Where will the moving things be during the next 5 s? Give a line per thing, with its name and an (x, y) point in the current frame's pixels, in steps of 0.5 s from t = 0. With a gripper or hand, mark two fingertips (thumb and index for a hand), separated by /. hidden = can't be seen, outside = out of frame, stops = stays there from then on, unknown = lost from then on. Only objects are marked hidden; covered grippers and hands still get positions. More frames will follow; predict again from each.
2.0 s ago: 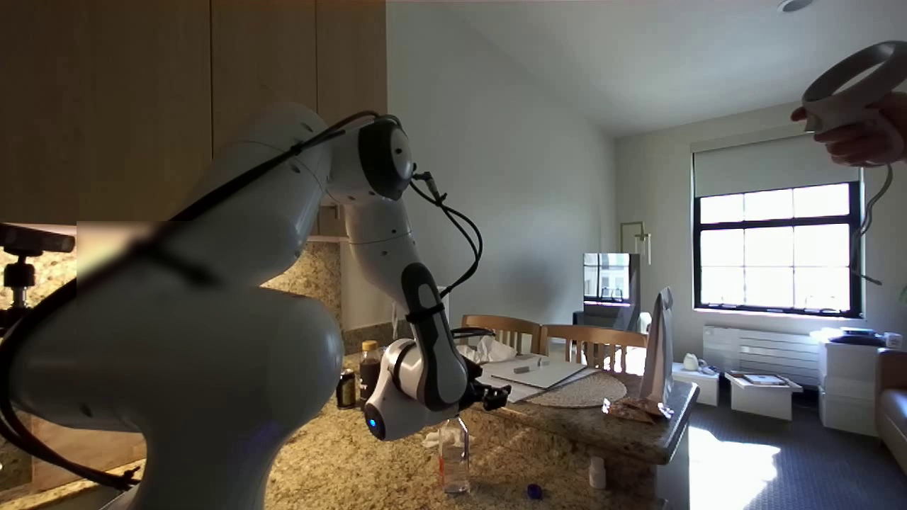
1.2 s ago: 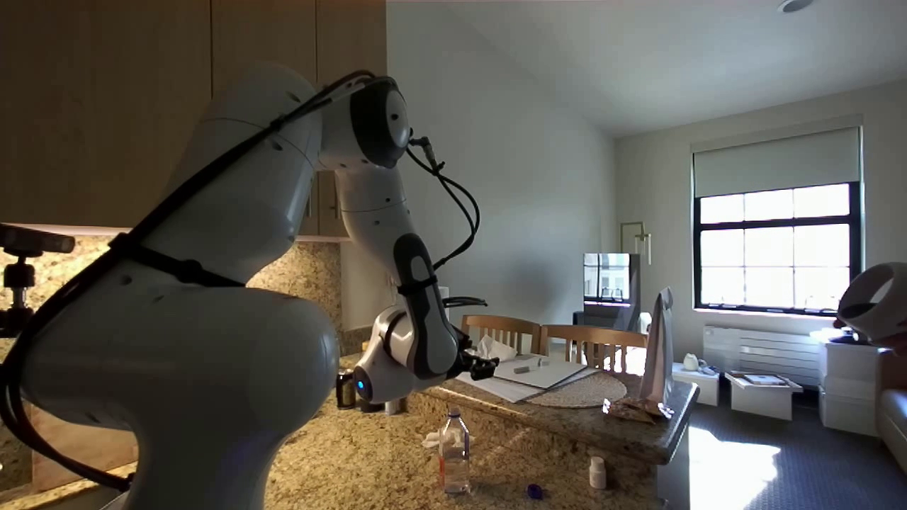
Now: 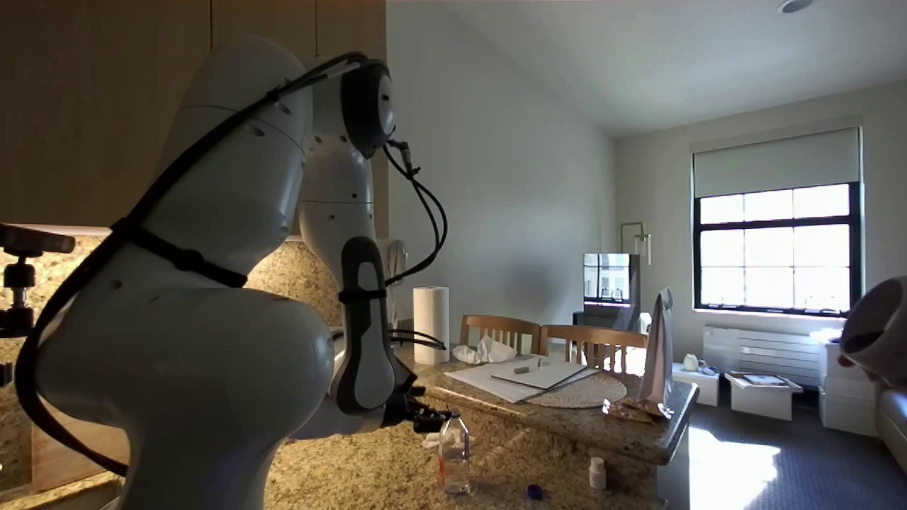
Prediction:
white VR controller: (879, 333) (845, 256) (794, 299) (790, 303) (760, 273) (744, 288) (739, 304) (739, 323) (740, 343) (740, 365) (740, 381)
human hand: (867, 340)/(840, 360) (814, 251)/(789, 277) (784, 278)/(799, 306) (779, 293)/(777, 318) (756, 264)/(751, 289) (739, 279)/(733, 302) (734, 295)/(728, 319) (733, 313)/(730, 339) (734, 329)/(740, 357) (734, 347)/(748, 376) (732, 362)/(746, 392)
gripper: (423, 390)/(446, 413) (422, 387)/(445, 411) (433, 363)/(454, 381) (458, 379)/(468, 402) (466, 377)/(467, 404) (463, 383)/(464, 410) (457, 388)/(457, 415) (459, 401)/(458, 429) (463, 413)/(463, 439) (467, 408)/(470, 431) (465, 405)/(472, 426)

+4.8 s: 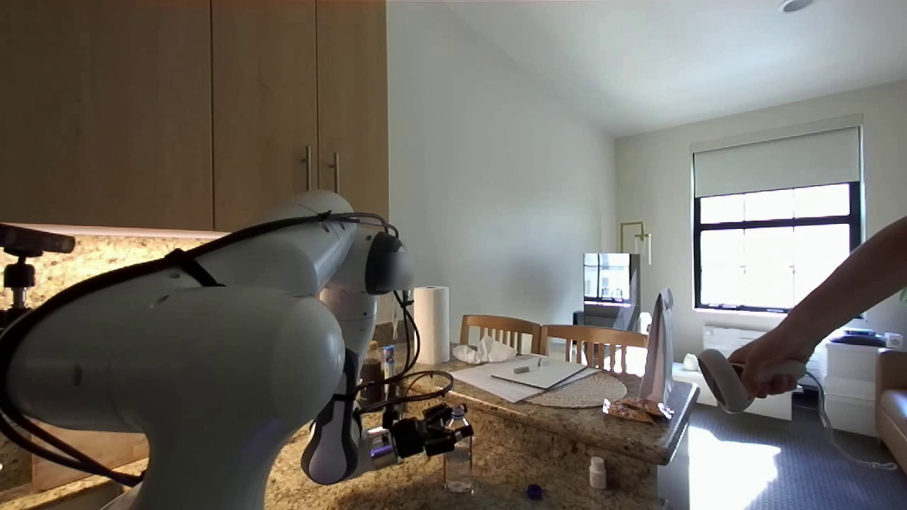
white VR controller: (738, 378) (742, 384) (743, 383) (743, 381) (743, 379) (743, 371) (742, 365) (748, 358) (758, 351) (764, 326) (767, 298)
human hand: (730, 358)/(748, 388) (735, 368)/(744, 399) (735, 369)/(740, 399) (735, 367)/(737, 397) (735, 366)/(735, 394) (735, 360)/(735, 388) (735, 359)/(728, 381) (740, 353)/(732, 374) (749, 345)/(745, 368) (756, 320)/(752, 344) (765, 293)/(755, 315)
gripper: (465, 406)/(472, 427) (468, 402)/(474, 422) (471, 410)/(475, 432) (473, 410)/(477, 430) (477, 413)/(479, 426) (477, 412)/(479, 426) (473, 412)/(475, 433) (471, 435)/(468, 460) (476, 440)/(474, 457) (480, 441)/(479, 454) (479, 433)/(477, 446)

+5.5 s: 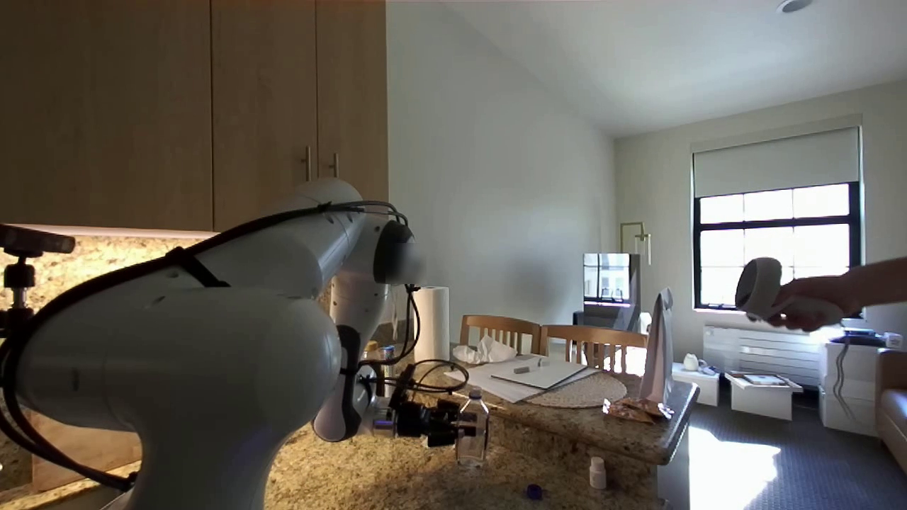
clear plastic water bottle: (472, 431) (473, 435) (478, 429) (487, 416) (490, 407) (495, 405) (494, 379) (490, 354) (490, 344) (491, 340) (510, 324)
white VR controller: (775, 295) (806, 337) (843, 273) (839, 284) (847, 372) (870, 335) (874, 294) (856, 270) (835, 290) (833, 341) (838, 327)
human hand: (781, 289)/(765, 313) (810, 329)/(782, 359) (850, 269)/(810, 298) (845, 276)/(820, 304) (858, 361)/(859, 394) (885, 329)/(871, 360) (888, 292)/(875, 321) (872, 264)/(853, 296) (853, 276)/(829, 312) (849, 325)/(829, 363) (856, 313)/(834, 348)
gripper: (477, 417)/(475, 430) (475, 425)/(474, 438) (487, 415)/(485, 428) (491, 400)/(489, 412) (497, 392)/(495, 404) (501, 400)/(499, 409) (502, 369)/(501, 377) (498, 342)/(498, 352) (487, 327)/(485, 339) (488, 331)/(487, 342) (520, 315)/(519, 324)

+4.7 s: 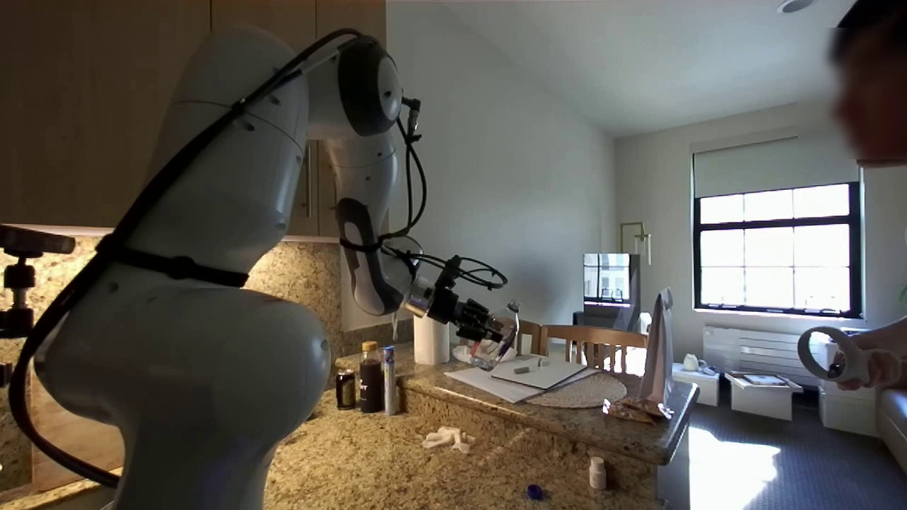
clear plastic water bottle: (496, 337) (519, 312) (506, 282) (505, 282) (507, 286) (526, 264) (528, 247) (523, 240) (542, 222) (568, 204) (585, 179)
white VR controller: (835, 357) (840, 304) (829, 299) (712, 307) (750, 319) (766, 296) (768, 278) (781, 285) (813, 281) (844, 246) (842, 241)
human hand: (850, 340)/(832, 378) (860, 293)/(836, 326) (849, 290)/(826, 323) (721, 301)/(699, 327) (759, 314)/(739, 342) (779, 289)/(759, 319) (783, 275)/(753, 299) (798, 279)/(771, 308) (829, 270)/(806, 304) (865, 233)/(834, 270) (862, 231)/(829, 265)
gripper: (502, 327)/(501, 337) (526, 303)/(525, 311) (516, 272)/(512, 280) (514, 274)/(510, 281) (517, 277)/(512, 284) (540, 263)/(532, 266) (544, 234)/(537, 236) (528, 241)/(519, 243) (553, 219)/(546, 218) (578, 199)/(574, 199) (596, 171)/(592, 172)

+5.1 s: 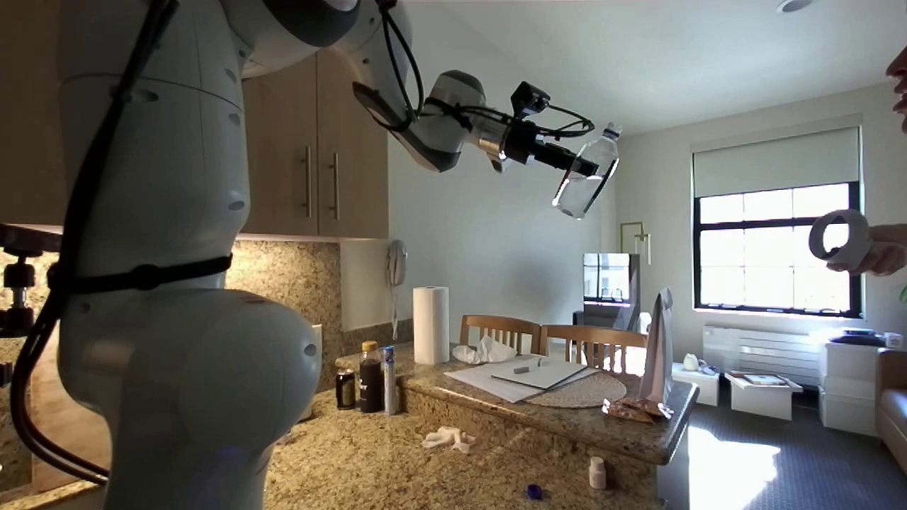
clear plastic water bottle: (587, 176) (582, 178) (575, 177) (571, 170) (565, 162) (559, 154) (551, 143) (543, 128) (541, 124) stops
white VR controller: (842, 241) (803, 250) (793, 236) (753, 248) (728, 243) (702, 238) (700, 228) (719, 213) (719, 208) (717, 203) (648, 227)
human hand: (862, 231)/(828, 265) (821, 248)/(785, 274) (812, 236)/(772, 257) (770, 251)/(732, 266) (743, 245)/(706, 259) (716, 239)/(680, 251) (712, 228)/(676, 238) (730, 212)/(692, 218) (729, 206)/(690, 210) (726, 200)/(688, 203) (653, 225)/(624, 228)
gripper: (597, 169)/(593, 170) (594, 173)/(590, 175) (584, 172)/(579, 174) (583, 167)/(578, 169) (583, 169)/(578, 171) (575, 162)/(567, 160) (563, 138)/(557, 134) (556, 127)/(549, 123) (554, 124)/(546, 118) stops

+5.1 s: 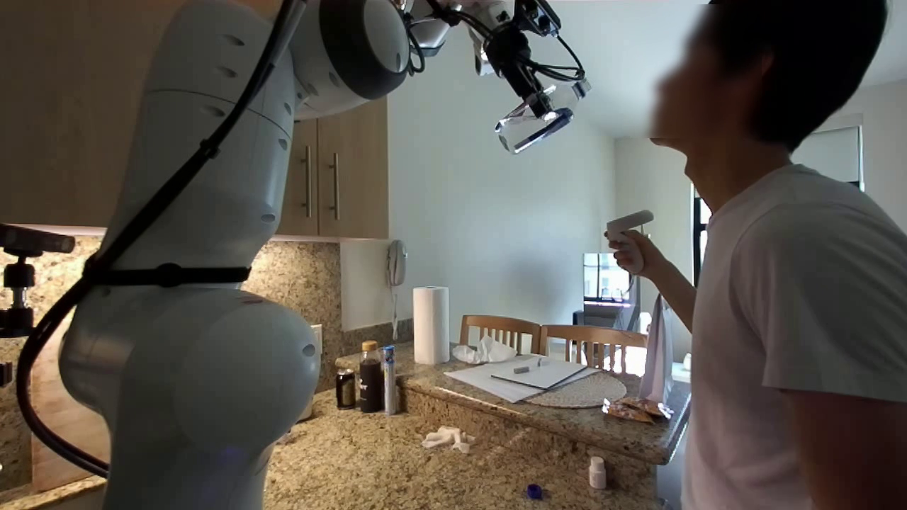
clear plastic water bottle: (539, 119) (539, 119) (540, 120) (528, 124) (524, 121) (522, 124) (520, 127) (509, 127) (501, 126) (494, 125) (489, 126)
white VR controller: (628, 234) (612, 225) (606, 213) (610, 195) hidden hidden hidden hidden hidden hidden hidden
human hand: (632, 232)/(607, 235) (616, 223)/(592, 225) (610, 211)/(588, 212) (613, 196)/(593, 191) (607, 187)/(590, 189) (607, 185)/(592, 184) (608, 184)/(594, 180) outside outside outside outside
gripper: (552, 119)/(544, 114) (552, 119)/(544, 114) (552, 120)/(544, 116) (541, 126)/(532, 121) (534, 121)/(528, 115) (535, 124)/(528, 118) (534, 130)/(527, 123) (521, 133)/(513, 125) (514, 130)/(506, 122) (507, 131)/(500, 123) (499, 132)/(491, 124)

